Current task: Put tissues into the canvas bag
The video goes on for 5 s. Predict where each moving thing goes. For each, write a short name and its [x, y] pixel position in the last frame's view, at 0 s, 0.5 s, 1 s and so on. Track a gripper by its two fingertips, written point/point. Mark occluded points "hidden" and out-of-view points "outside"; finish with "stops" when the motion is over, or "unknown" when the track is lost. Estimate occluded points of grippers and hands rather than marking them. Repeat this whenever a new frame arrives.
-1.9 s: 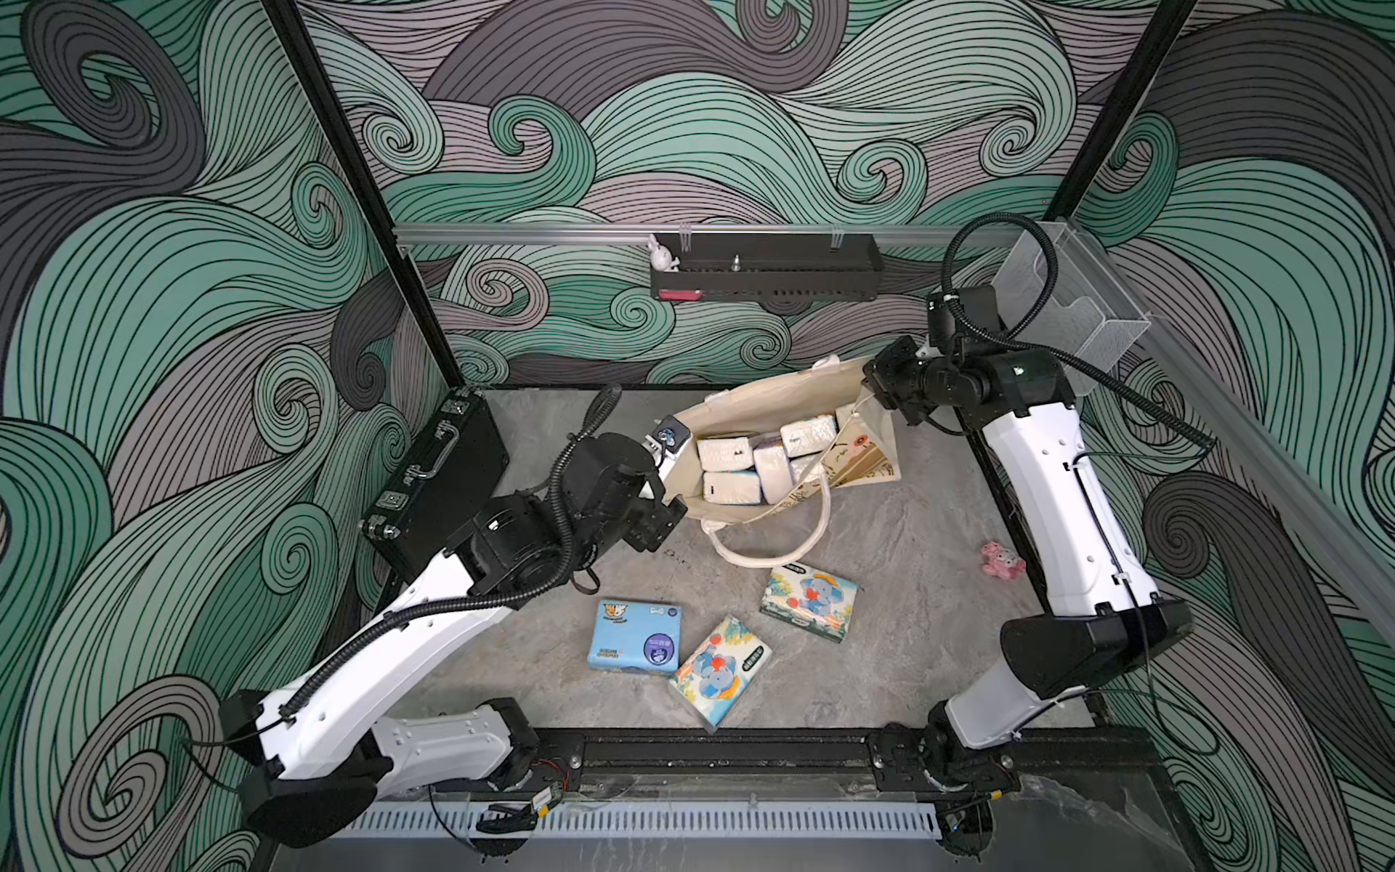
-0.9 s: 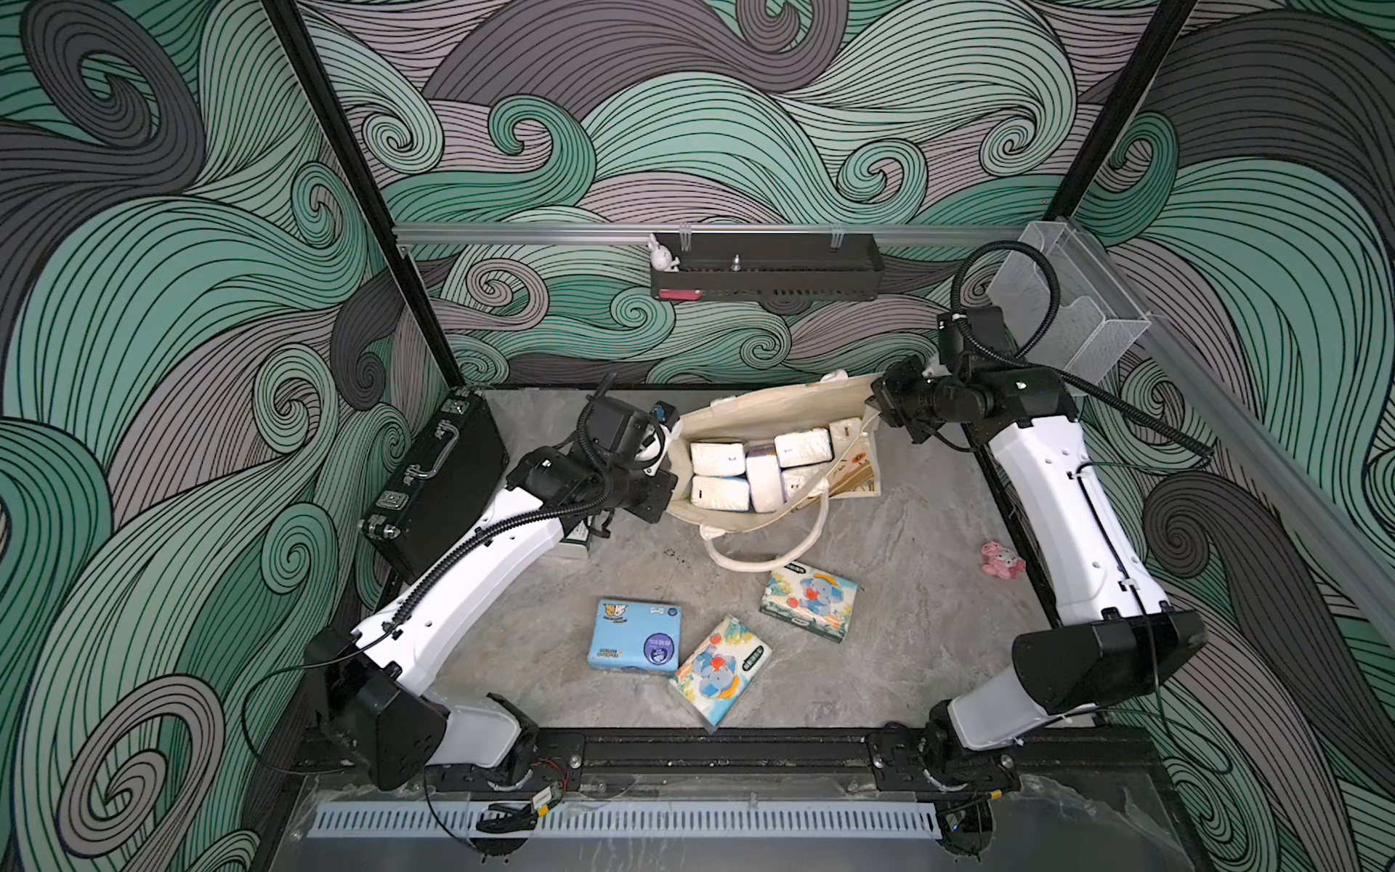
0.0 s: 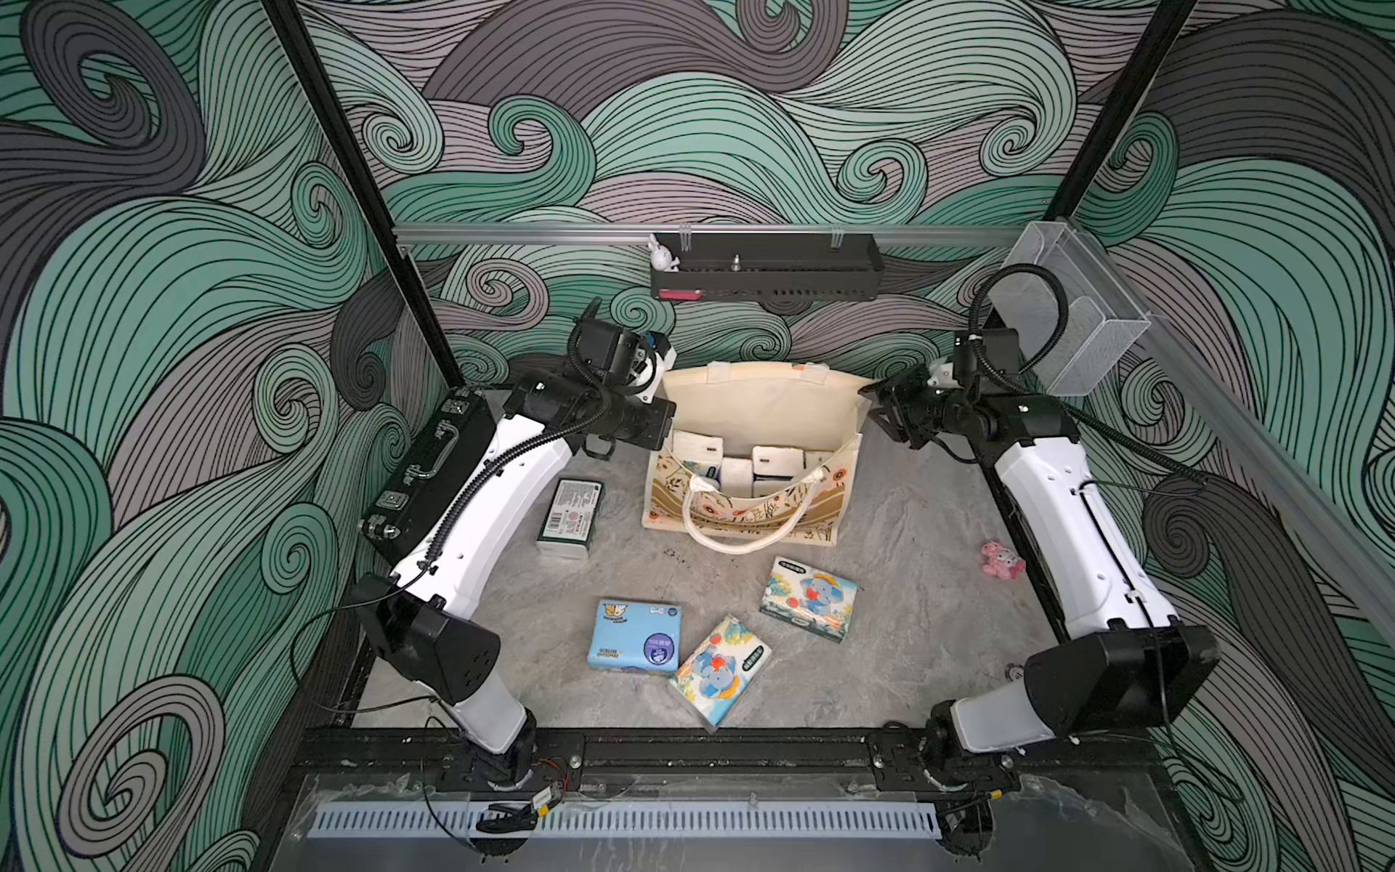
multicoloured tissue pack: [721, 669] [721, 669] [721, 669] [721, 669] [726, 665] [743, 634] [747, 634] [751, 634] [750, 633] [747, 630] [750, 579]
blue tissue pack: [634, 637] [634, 637] [634, 637] [634, 637] [641, 626] [647, 604] stops
robot's left gripper: [669, 425]/[670, 425] [642, 387]/[689, 401] [631, 564]/[663, 569] [654, 704]/[682, 697] [677, 681]/[709, 673] [698, 608]/[730, 604] [686, 638]/[717, 636] [706, 629]/[717, 629] [708, 632]/[713, 632] [705, 631]/[710, 631] [690, 628]/[715, 627]
robot's right gripper: [862, 390]/[870, 410] [876, 386]/[902, 411] [799, 599]/[827, 593] [755, 639]/[785, 634] [743, 639]/[769, 636] [764, 648]/[789, 645] [770, 652]/[802, 655] [767, 640]/[796, 650] [767, 639]/[794, 650] [762, 629]/[779, 638] [770, 627]/[780, 630]

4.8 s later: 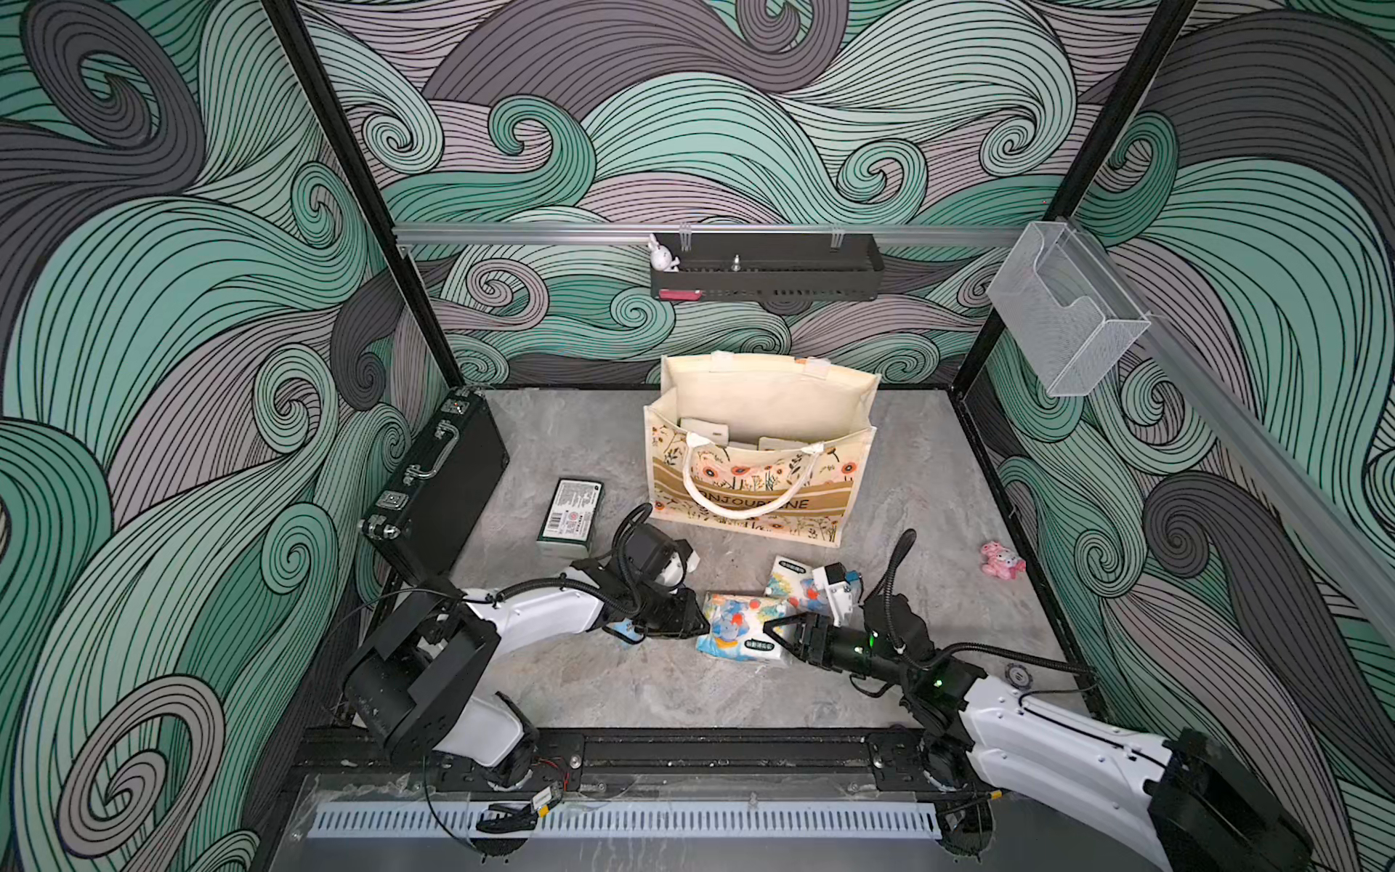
multicoloured tissue pack: [745, 628] [758, 507] [754, 423] [726, 395] [709, 405] [703, 417] stops
robot's left gripper: [700, 632]/[708, 632] [677, 542]/[707, 552] [598, 569]/[632, 592] [591, 579]/[627, 600] [590, 582]/[625, 604] [591, 582]/[626, 604] [595, 582]/[634, 600] [608, 607]/[646, 607] [601, 619]/[630, 611] [602, 618]/[618, 611] [605, 616]/[616, 611]
robot's right gripper: [764, 628]/[775, 634] [781, 585]/[791, 585] [776, 380]/[790, 381] [742, 386]/[759, 394] [716, 393]/[737, 403] [687, 382]/[715, 397] [694, 403]/[726, 406] [711, 601]/[736, 576] [678, 611]/[705, 601] [675, 609]/[701, 602] [666, 599]/[692, 592]

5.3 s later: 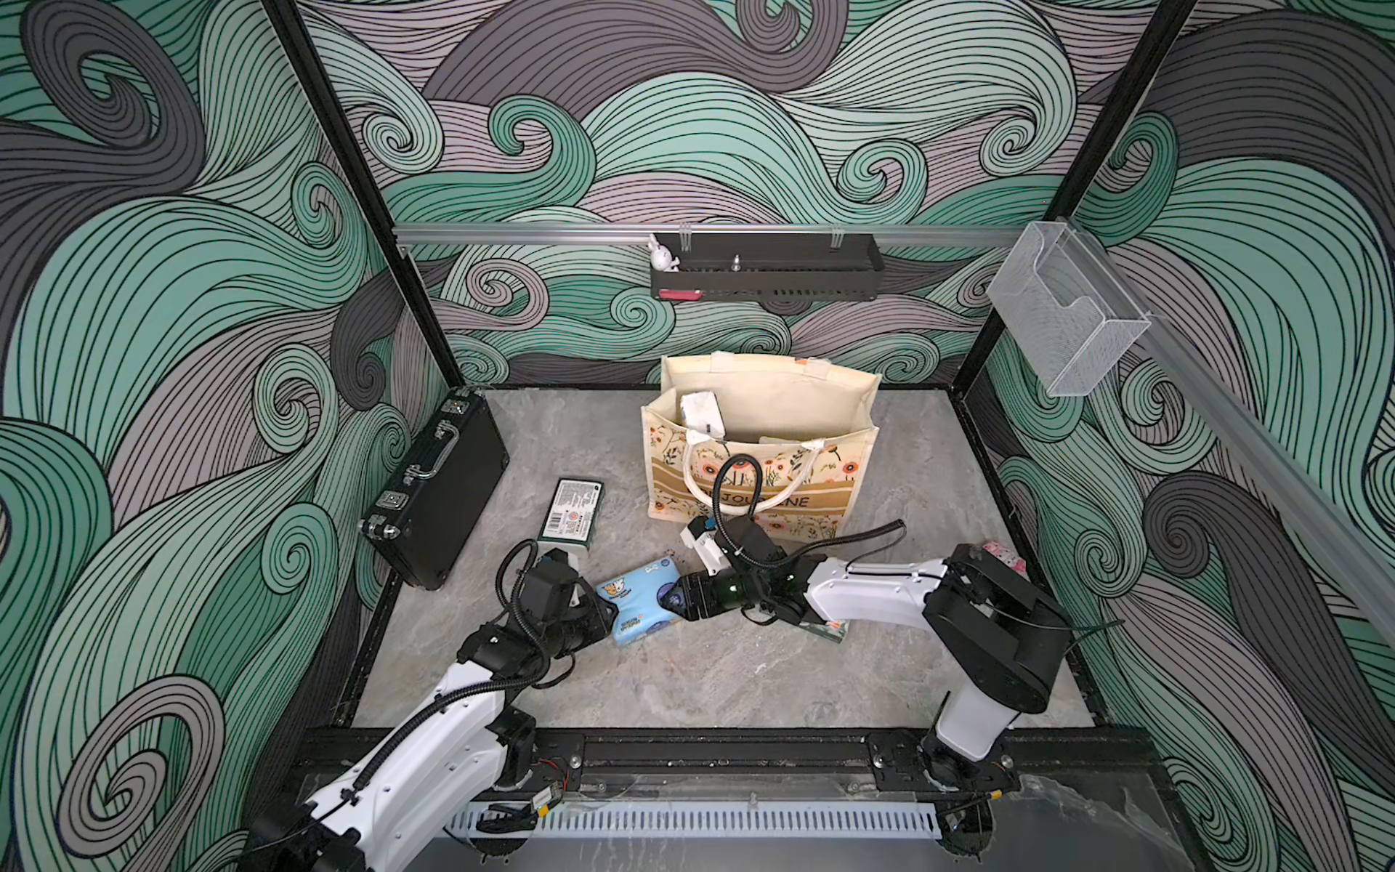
blue tissue pack: [643, 599] [674, 615] [680, 610] [678, 610] [683, 608] [724, 573] [785, 427] [787, 391] [769, 392] [746, 407] [742, 414]
robot's left gripper: [605, 616]/[616, 611] [634, 613]/[642, 609] [639, 612]/[641, 611] [638, 612]/[640, 611] [618, 624]/[649, 610] [591, 537]/[623, 543] [578, 569]/[612, 581] stops
robot's right gripper: [661, 604]/[686, 597] [686, 660]/[710, 657] [709, 628]/[740, 635] [678, 608]/[696, 619] [681, 612]/[694, 620] [737, 578]/[753, 572] [784, 425]/[808, 421] [782, 394]/[809, 390] [766, 391]/[793, 386] [736, 405]/[769, 399] [717, 401]/[751, 399]

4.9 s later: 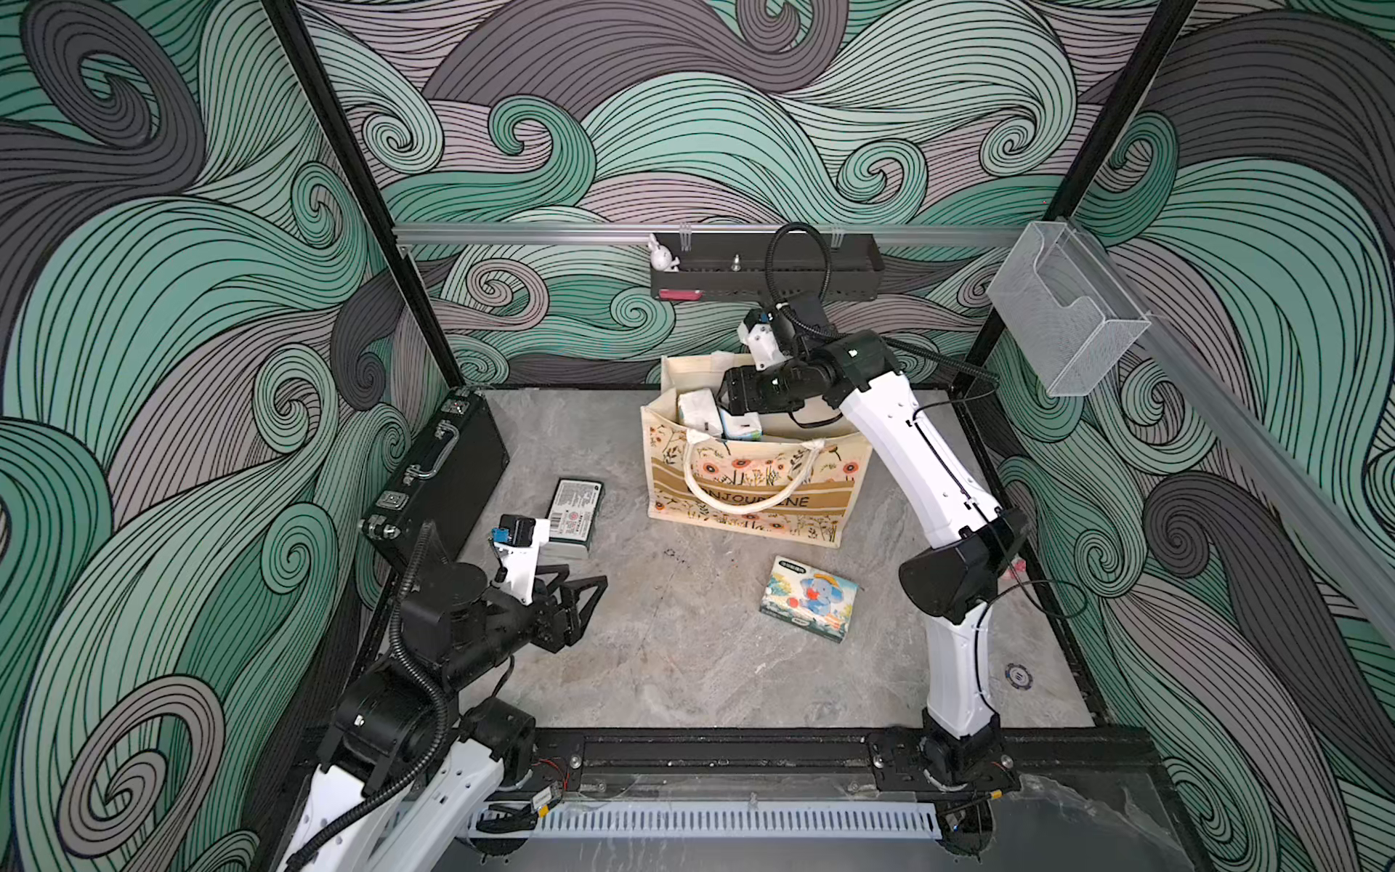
green and white tissue pack: [571, 517] [571, 517] [571, 517] [571, 517] [571, 517] [571, 517] [571, 517] [571, 517] [571, 517] [571, 517] [583, 543]
robot's left gripper: [572, 568]/[607, 579] [570, 567]/[605, 577] [589, 565]/[635, 570] [663, 590]/[700, 595] [719, 576]/[754, 582] [742, 578]/[773, 585] [754, 590]/[782, 597] [744, 617]/[771, 625] [604, 555]/[650, 546] [538, 490]/[586, 464] [547, 510]/[591, 488]
robot's right gripper: [718, 401]/[753, 399] [736, 399]/[771, 397] [860, 502]/[895, 505] [843, 596]/[868, 617] [837, 613]/[861, 637] [835, 605]/[859, 628] [826, 610]/[848, 631] [803, 632]/[825, 645] [794, 637]/[816, 647] [802, 642]/[828, 648] [810, 649]/[837, 656]

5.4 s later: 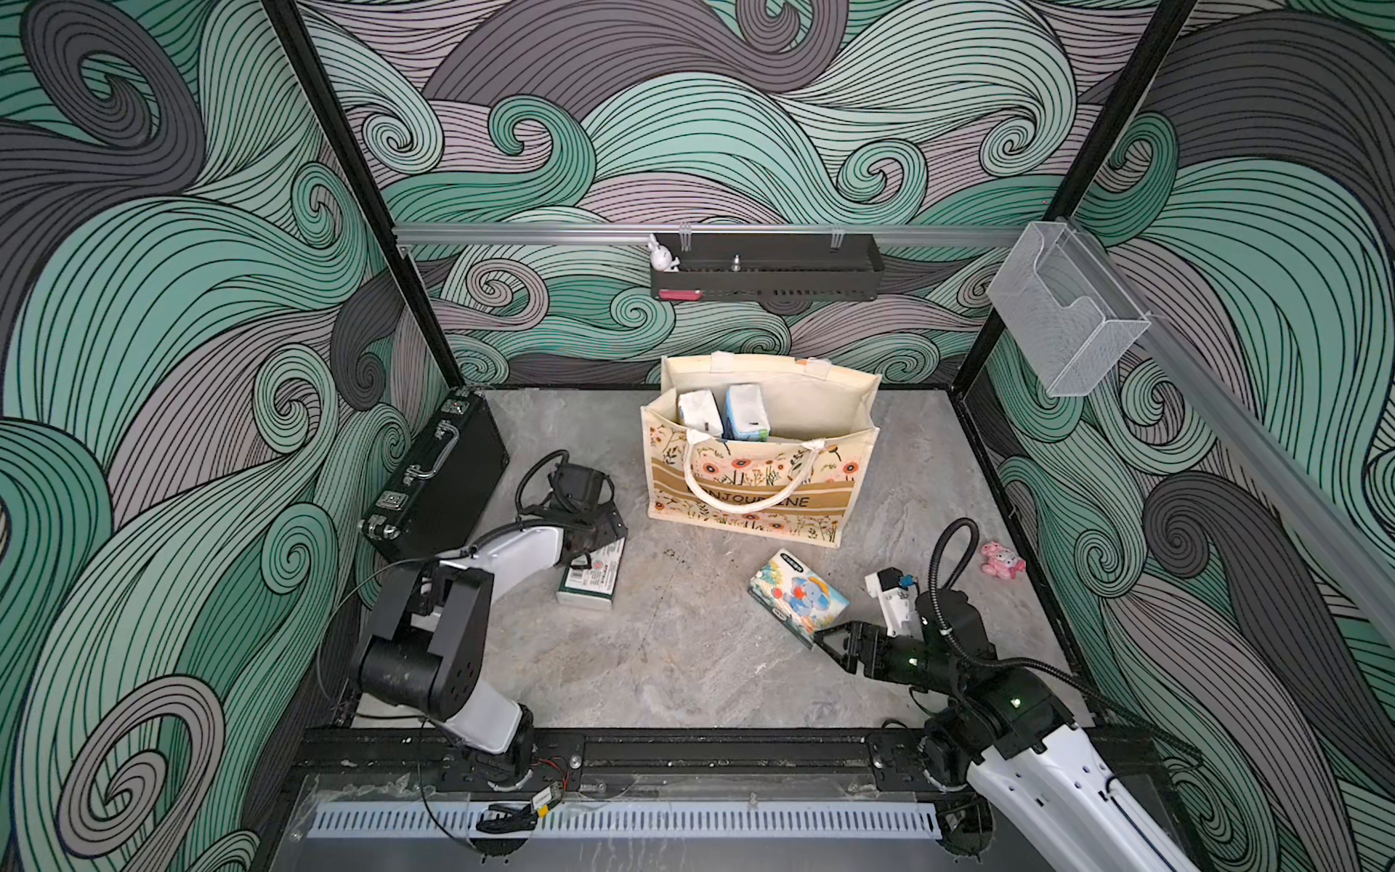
green and white tissue pack: [593, 565] [665, 634] [702, 643] stops
robot's left gripper: [572, 547]/[616, 527] [658, 597]/[704, 590] [704, 568]/[753, 574] [636, 621]/[677, 623] [649, 645]/[688, 643] [647, 634]/[687, 633] [651, 614]/[693, 615] [661, 621]/[704, 622] [658, 598]/[710, 599] [628, 659]/[681, 646] [656, 631]/[706, 620]
robot's right gripper: [815, 638]/[842, 645] [816, 639]/[842, 647] [803, 653]/[820, 659] [779, 646]/[798, 653] [744, 622]/[768, 625] [718, 639]/[742, 637] [733, 664]/[757, 659] [721, 643]/[748, 640] [719, 643]/[743, 638] [714, 650]/[741, 646] [709, 670]/[735, 664]

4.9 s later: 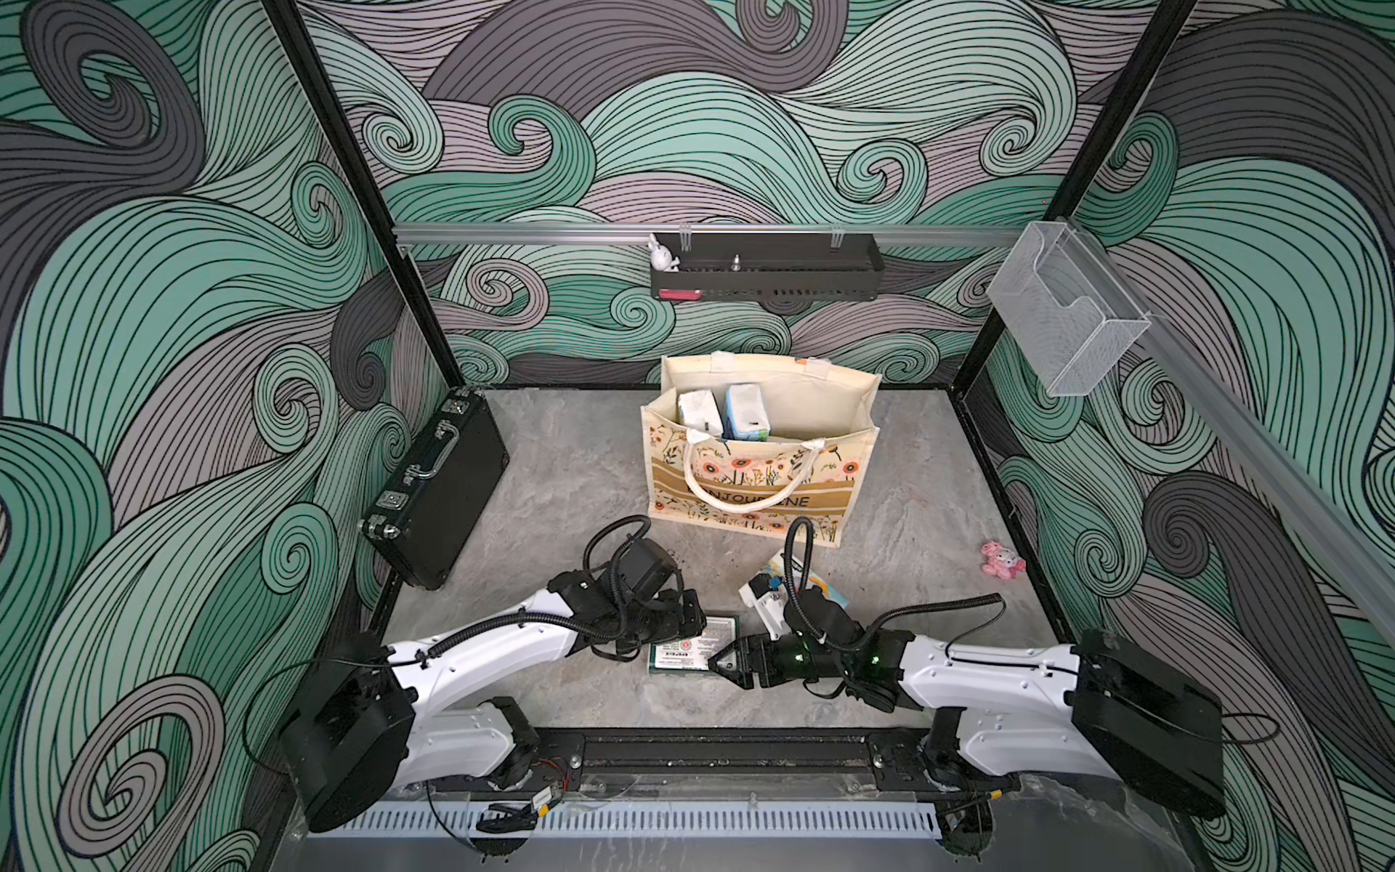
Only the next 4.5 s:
green and white tissue pack: [693, 643] [695, 645] [697, 645] [697, 646] [701, 637] [717, 588] [733, 538] hidden hidden [785, 414]
robot's left gripper: [654, 636]/[705, 623] [645, 644]/[692, 637] [652, 644]/[669, 643] [656, 649]/[659, 649] [655, 650]/[657, 650] [638, 653]/[664, 650] [614, 559]/[642, 566] [594, 569]/[623, 581] [605, 572]/[633, 585] [607, 573]/[634, 585]
robot's right gripper: [709, 666]/[735, 660] [718, 656]/[745, 651] [732, 654]/[760, 651] [724, 643]/[756, 646] [704, 640]/[730, 647] [704, 636]/[721, 639] [726, 572]/[743, 565] [784, 373]/[819, 360] [792, 391]/[825, 372] [771, 395]/[802, 379]

